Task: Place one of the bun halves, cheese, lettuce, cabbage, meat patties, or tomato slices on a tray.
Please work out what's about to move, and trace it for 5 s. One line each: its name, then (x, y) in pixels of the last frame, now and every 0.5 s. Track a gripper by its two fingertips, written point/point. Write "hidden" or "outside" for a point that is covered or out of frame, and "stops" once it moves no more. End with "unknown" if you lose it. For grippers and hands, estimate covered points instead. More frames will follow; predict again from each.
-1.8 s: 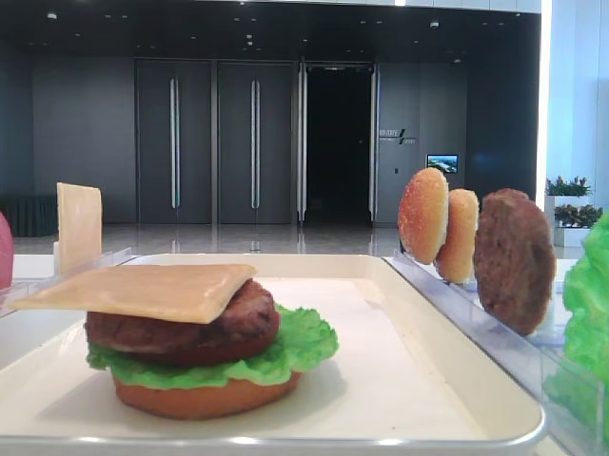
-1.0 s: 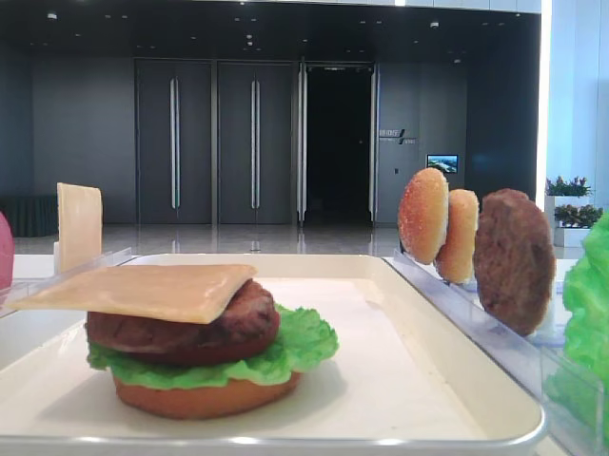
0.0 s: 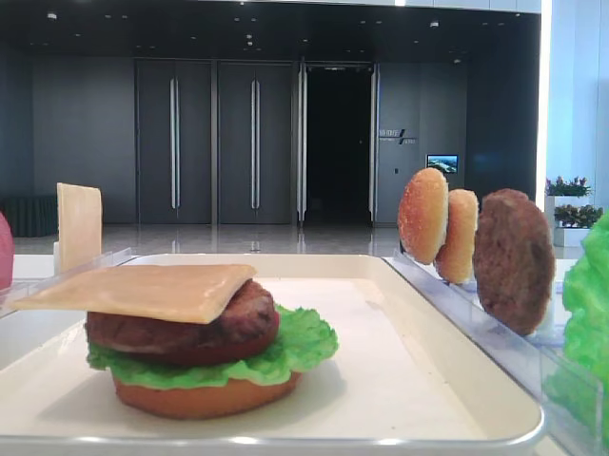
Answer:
robot's right gripper: outside outside outside (569, 118)/outside (537, 126)/(584, 130) (495, 125)/(543, 132) (395, 115)/(444, 126) (403, 126)/(451, 134) (400, 177)/(448, 185) (399, 187)/(444, 194) (415, 191)/(436, 194)

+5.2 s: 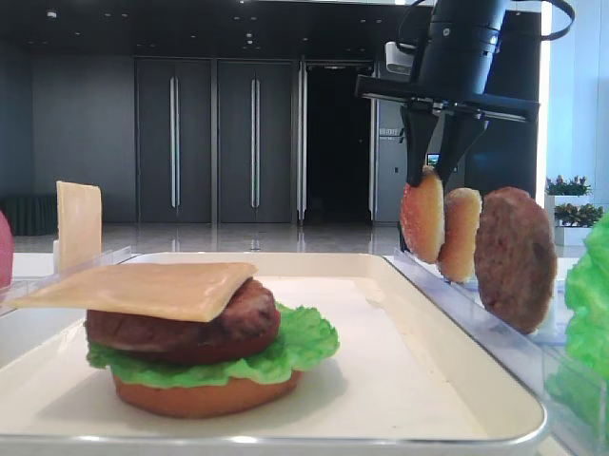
sesame top bun half: (422, 215) (422, 194) (413, 152) (346, 77) (311, 42) (275, 39) (212, 58) (178, 114) (171, 148) (176, 159) (147, 167)
robot's right gripper: (414, 191)/(435, 194) (411, 170)/(430, 173) (402, 122)/(419, 128) (341, 36)/(357, 48) outside/(329, 2) outside outside/(272, 9) (226, 67)/(238, 101) (208, 65)/(221, 99) (214, 83)/(228, 115) (190, 85)/(202, 118)

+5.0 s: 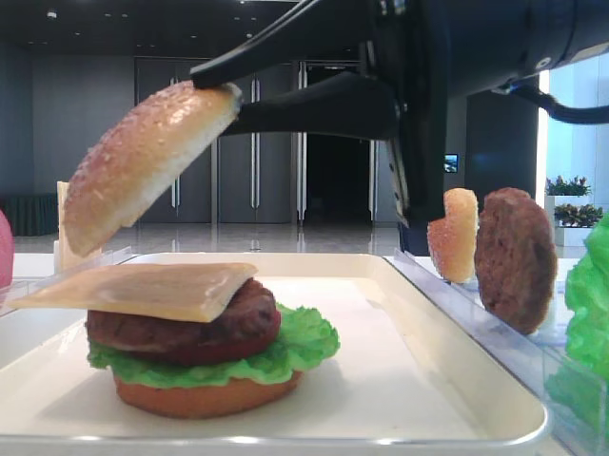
sesame top bun half: (148, 165) (135, 184) (145, 195) (154, 206) (167, 225) (192, 256) (199, 264) stops
robot's right gripper: (191, 88)/(203, 121) (178, 107)/(188, 139) (192, 127)/(203, 158) (196, 137)/(207, 166) (202, 146)/(222, 196) (261, 185)/(294, 238) (313, 122)/(350, 169) (572, 94)/outside outside stops

